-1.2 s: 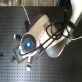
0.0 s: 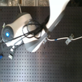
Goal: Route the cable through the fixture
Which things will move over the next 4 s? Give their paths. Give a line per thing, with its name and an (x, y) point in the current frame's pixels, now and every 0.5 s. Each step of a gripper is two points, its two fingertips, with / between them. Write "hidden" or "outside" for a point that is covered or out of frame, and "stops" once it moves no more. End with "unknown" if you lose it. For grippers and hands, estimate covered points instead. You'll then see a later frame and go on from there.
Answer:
white cable: (43, 33) (42, 32) (42, 32) (43, 32) (43, 32) (43, 31) stops
robot's right gripper: (25, 41)/(26, 41) (24, 40)/(24, 40) (23, 37)/(24, 37) (26, 39)/(27, 38) (26, 35)/(26, 35) (27, 32)/(28, 32) (26, 31)/(27, 30) (27, 34)/(28, 34) (28, 35)/(28, 34)

